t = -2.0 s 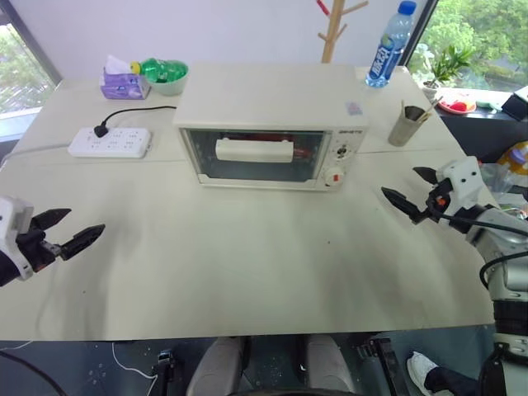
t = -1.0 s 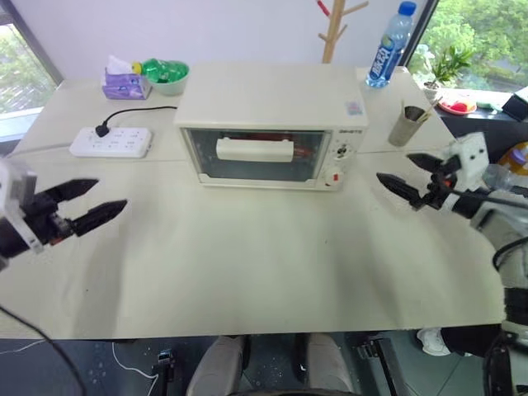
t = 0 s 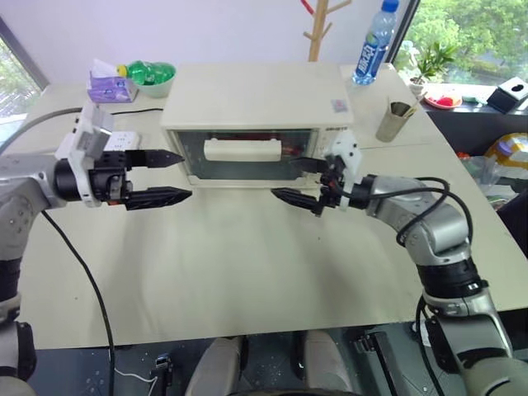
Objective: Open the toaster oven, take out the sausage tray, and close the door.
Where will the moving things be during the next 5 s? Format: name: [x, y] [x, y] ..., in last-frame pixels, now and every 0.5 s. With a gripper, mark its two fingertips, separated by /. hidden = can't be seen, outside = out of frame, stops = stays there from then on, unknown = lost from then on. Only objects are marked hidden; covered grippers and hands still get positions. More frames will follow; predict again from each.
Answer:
glass toaster oven door: [244, 156] [241, 158] [240, 168] [240, 175] [242, 177] [245, 187] [249, 188] [251, 191] [255, 207] [257, 215] [250, 215]
red sausage: [262, 136] [260, 137] [260, 136] [260, 136] [261, 136] [264, 136] [268, 138] [270, 137] [274, 134] [275, 134] [267, 133]
left gripper: [185, 158]/[192, 192] [181, 147]/[189, 178] [190, 122]/[201, 151] [205, 137]/[209, 142] [208, 156]/[210, 160] [212, 172]/[213, 175] [214, 172]/[215, 175] [216, 174]/[217, 177] [215, 201]/[216, 204] [219, 215]/[219, 217] [169, 174]/[182, 200]
right gripper: [290, 162]/[271, 190] [279, 159]/[249, 189] [270, 175]/[246, 208] [269, 191]/[251, 223] [277, 194]/[260, 227] [310, 196]/[297, 233] [324, 172]/[306, 205] [334, 155]/[313, 183] [335, 165]/[314, 195] [337, 170]/[316, 198] [334, 176]/[311, 205]

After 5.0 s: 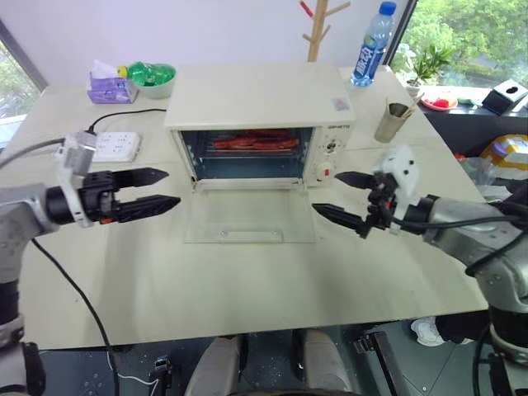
glass toaster oven door: [250, 215] [249, 215] [247, 215] [242, 216] stops
metal baking tray: [250, 142] [248, 142] [246, 142] [241, 143] [239, 143] [236, 143] [236, 148] [241, 154] stops
red sausage: [233, 144] [231, 144] [229, 144] [224, 145] [222, 145] [219, 146] [219, 150] [223, 156] stops
red sausage: [267, 133] [266, 133] [264, 133] [258, 133] [255, 134] [252, 134] [253, 138] [257, 144] stops
red sausage: [276, 144] [274, 144] [272, 144] [266, 144] [264, 144] [261, 144] [263, 150] [267, 157] stops
left gripper: [169, 174]/[182, 200] [171, 167]/[185, 192] [176, 162]/[192, 186] [182, 164]/[198, 186] [185, 164]/[200, 185] [189, 162]/[202, 182] [191, 158]/[201, 177] [196, 157]/[207, 174] stops
right gripper: [334, 176]/[311, 205] [291, 161]/[276, 185] [250, 147]/[246, 161] [237, 146]/[236, 152] [234, 147]/[234, 152] [230, 150]/[230, 154] [230, 157]/[230, 160] [233, 165]/[233, 169] stops

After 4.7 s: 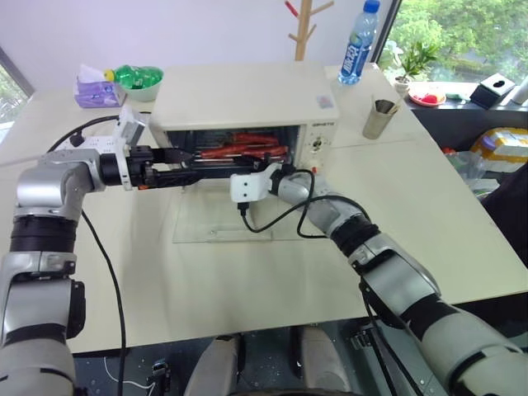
glass toaster oven door: [239, 215] [241, 215] [245, 214] [249, 213] stops
metal baking tray: [239, 150] [241, 155] [246, 168] [253, 187] [255, 195] [258, 204] [259, 214] [257, 219] [259, 217] [260, 218] [244, 224]
red sausage: [222, 153] [224, 158] [231, 174] [244, 196] [250, 204] [254, 215] [255, 225] [254, 229] [254, 229] [254, 231] [241, 238]
red sausage: [256, 140] [257, 145] [263, 158] [272, 175] [276, 180] [278, 187] [278, 195] [276, 197] [277, 195] [279, 198] [266, 209]
red sausage: [266, 153] [268, 159] [276, 173] [288, 189] [293, 193] [296, 200] [298, 208] [297, 210] [297, 209] [298, 210] [283, 216]
left gripper: [195, 156]/[205, 174] [196, 154]/[206, 173] [198, 152]/[207, 171] [192, 156]/[200, 174] [182, 164]/[191, 180] [177, 183]/[183, 194] [184, 217]/[183, 220] [218, 221]/[215, 225] [230, 220]/[228, 225] [232, 228]/[232, 231] [218, 236]/[218, 240]
right gripper: [233, 158]/[233, 163] [233, 166]/[233, 170] [241, 183]/[242, 187] [256, 204]/[259, 208] [264, 210]/[266, 214] [269, 220]/[270, 223] [271, 229]/[272, 232] [270, 232]/[271, 236] [270, 232]/[271, 235] [270, 235]/[273, 240] [281, 228]/[283, 246]

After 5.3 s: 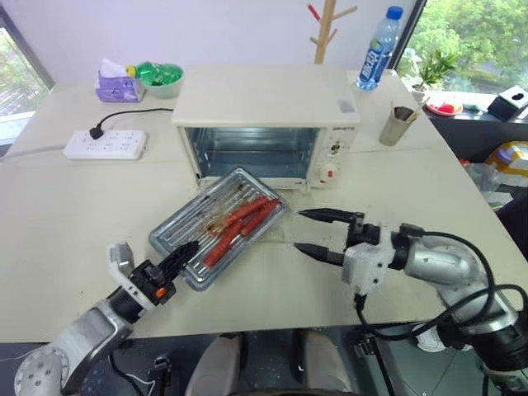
glass toaster oven door: [253, 214] [253, 214] [253, 214] [251, 203] [251, 156] [249, 155] [253, 154] [255, 154] [261, 155] [251, 155] [240, 155]
metal baking tray: [219, 228] [132, 235] [94, 230] [92, 227] [96, 227] [123, 242] [187, 248] [245, 247] [267, 239] [262, 239] [254, 239]
red sausage: [223, 243] [155, 247] [119, 241] [118, 237] [122, 237] [145, 253] [196, 264] [244, 266] [262, 258] [258, 256] [249, 256]
red sausage: [245, 211] [162, 212] [119, 205] [119, 202] [124, 203] [153, 220] [220, 236] [279, 247] [297, 246] [291, 243] [282, 243]
red sausage: [260, 217] [178, 210] [140, 201] [139, 198] [143, 200] [171, 219] [233, 243] [288, 260] [304, 261] [296, 258] [288, 257]
left gripper: [198, 242]/[199, 246] [124, 260]/[126, 263] [89, 257]/[92, 261] [86, 253]/[90, 257] [90, 252]/[94, 255] [114, 262]/[116, 266] [166, 260]/[167, 264] [215, 251]/[215, 254] [238, 236]/[238, 238] [204, 232]/[210, 239] [149, 235]/[165, 249]
right gripper: [297, 212]/[293, 244] [343, 200]/[328, 222] [342, 207]/[329, 222] [311, 211]/[309, 215] [306, 178]/[302, 186] [328, 208]/[314, 243] [349, 213]/[334, 248] [371, 220]/[354, 255] [376, 228]/[356, 263] [369, 224]/[350, 260] [364, 220]/[346, 257]

